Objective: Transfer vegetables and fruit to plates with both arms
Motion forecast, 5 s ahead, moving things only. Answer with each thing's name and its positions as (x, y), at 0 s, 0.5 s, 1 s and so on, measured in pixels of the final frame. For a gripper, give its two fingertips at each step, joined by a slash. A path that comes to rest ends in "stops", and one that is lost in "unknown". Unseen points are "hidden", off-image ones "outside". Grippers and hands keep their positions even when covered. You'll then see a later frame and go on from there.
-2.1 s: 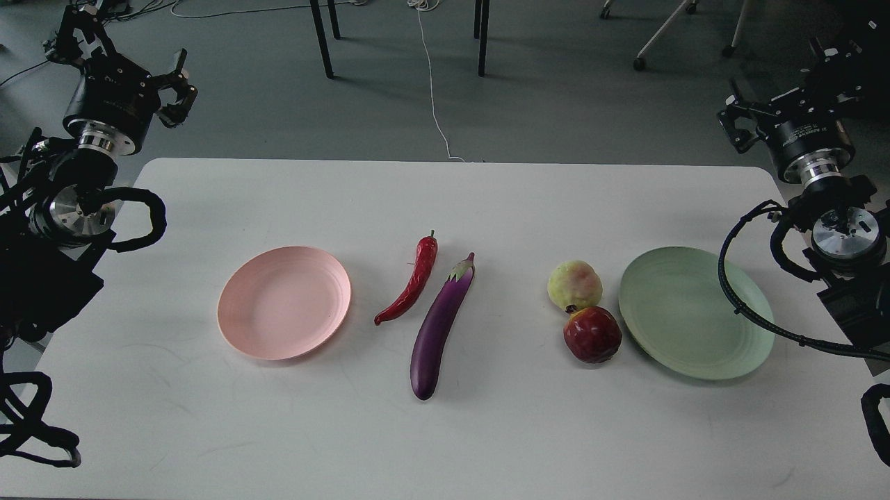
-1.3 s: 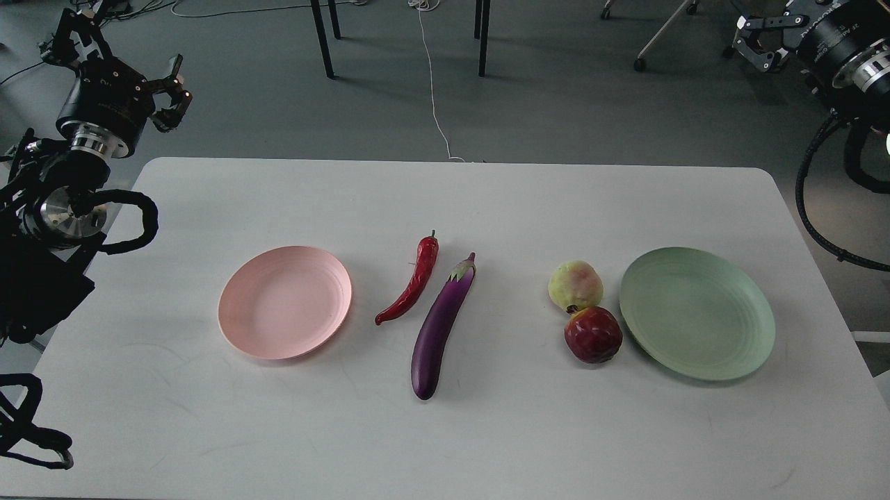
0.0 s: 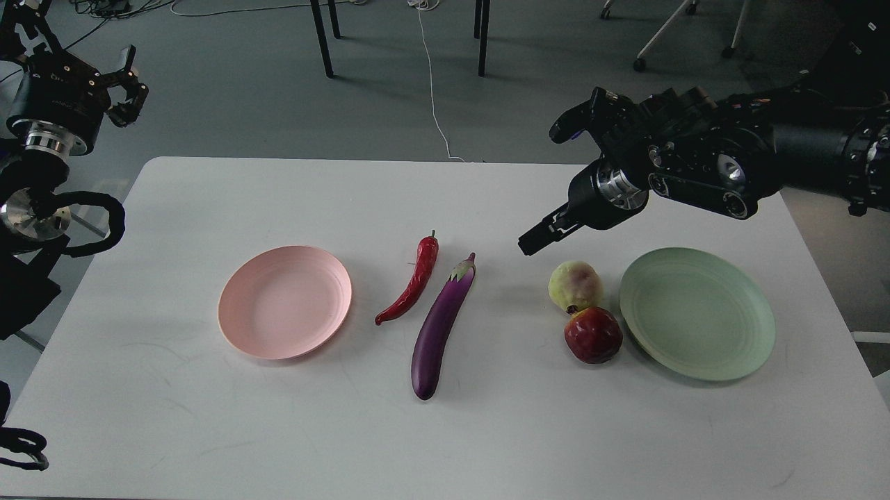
yellow-green peach: (574, 286) (574, 286) (579, 278) (629, 233) (749, 280) (740, 290) (729, 297) stops
robot's left gripper: outside/(128, 45) (28, 4)/(106, 54) (25, 4)/(103, 54) (18, 3)/(97, 53) (18, 7)/(97, 56) (20, 8)/(99, 57) (21, 8)/(99, 58) (10, 7)/(89, 57) outside/(76, 73) stops
robot's right gripper: (525, 248)/(566, 224) (553, 291)/(593, 270) (559, 292)/(587, 277) (611, 221)/(641, 214) (731, 278)/(765, 272) (716, 298)/(763, 292) (695, 242)/(742, 237) (550, 262)/(592, 245) (551, 325)/(589, 298) (567, 341)/(602, 313) (578, 353)/(602, 335)

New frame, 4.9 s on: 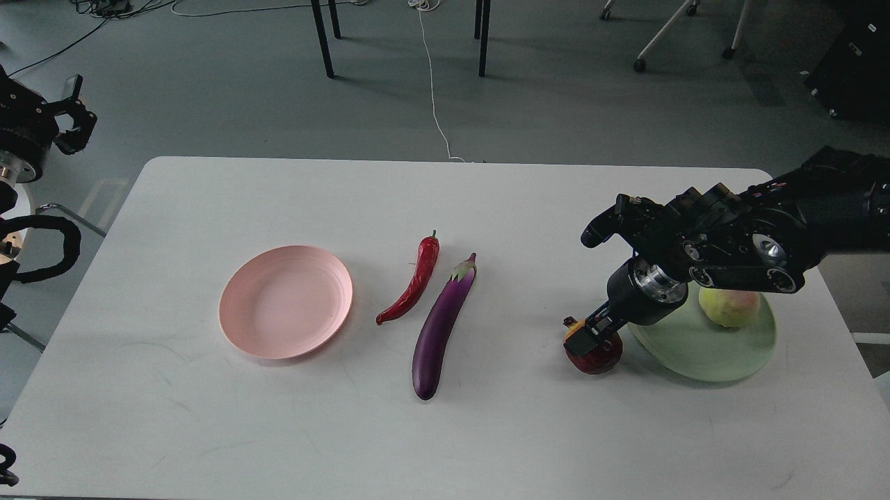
dark red pomegranate: (592, 346) (660, 328) (681, 318) (672, 317) stops
red chili pepper: (414, 282) (414, 282) (414, 282) (414, 282) (414, 282) (414, 282) (414, 282) (414, 282) (414, 282) (414, 273) (438, 211)
robot's left gripper: outside/(76, 74) outside/(76, 70) outside/(75, 72) (25, 22)/(96, 75) outside/(178, 16) (406, 108)/(370, 118) (494, 255)/(462, 212) (427, 281)/(399, 247) (426, 298)/(403, 272) (417, 285)/(412, 278) (437, 229)/(434, 226)
robot's right gripper: (576, 353)/(599, 335) (632, 303)/(659, 291) (654, 314)/(698, 298) (632, 198)/(678, 193) (639, 24)/(641, 77) outside/(774, 43) outside/(815, 159) outside/(825, 171) outside/(821, 167) outside/(823, 169) outside/(847, 162)

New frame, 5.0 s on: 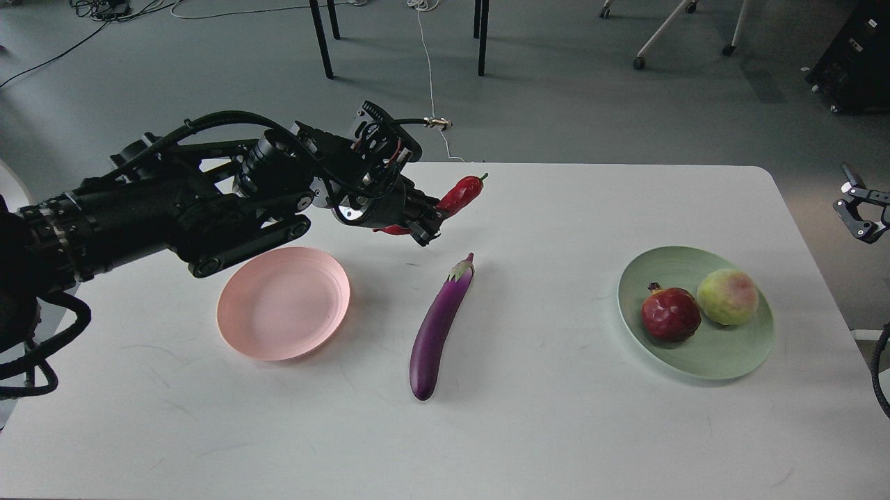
red chili pepper: (438, 210) (278, 269) (285, 296) stops
purple eggplant: (439, 326) (439, 326) (439, 326) (439, 326) (439, 326) (439, 326) (439, 327) (440, 323) (429, 300) (302, 296) (296, 308)
robot's left gripper: (437, 226)/(434, 223) (277, 282)/(274, 278) (281, 309)/(276, 304) (291, 301)/(267, 281) (397, 272)/(368, 243) (485, 318)/(456, 285) (450, 333)/(423, 302) (436, 334)/(432, 329) (437, 286)/(433, 281) (305, 303)/(299, 296) (304, 320)/(283, 298)
robot's right gripper: outside/(848, 162) outside/(856, 159) outside/(868, 150) outside/(885, 140) outside/(882, 145) outside outside outside outside outside outside

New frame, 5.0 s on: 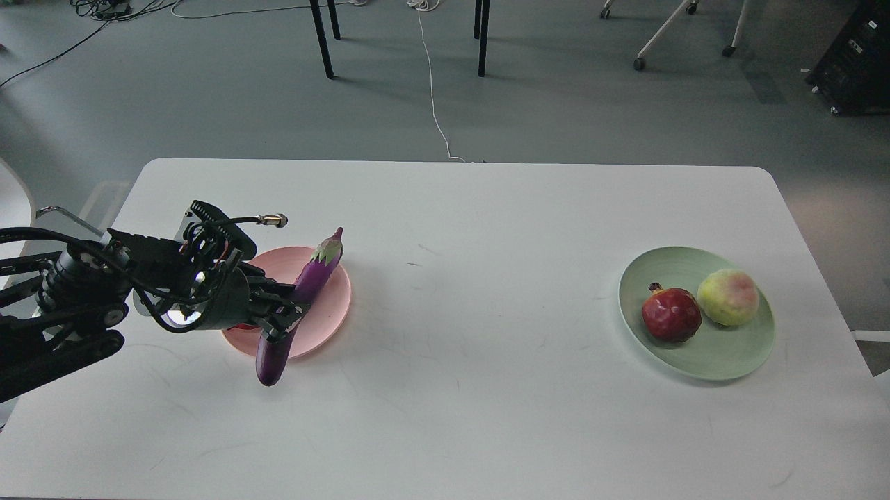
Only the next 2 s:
purple eggplant: (296, 307) (285, 325) stops
robot's left gripper: (305, 319)/(284, 299) (306, 327)/(271, 294) (316, 156)/(276, 168) outside/(304, 61) (193, 6)/(255, 52)
robot's right gripper: outside outside outside outside (888, 55)/(802, 89)

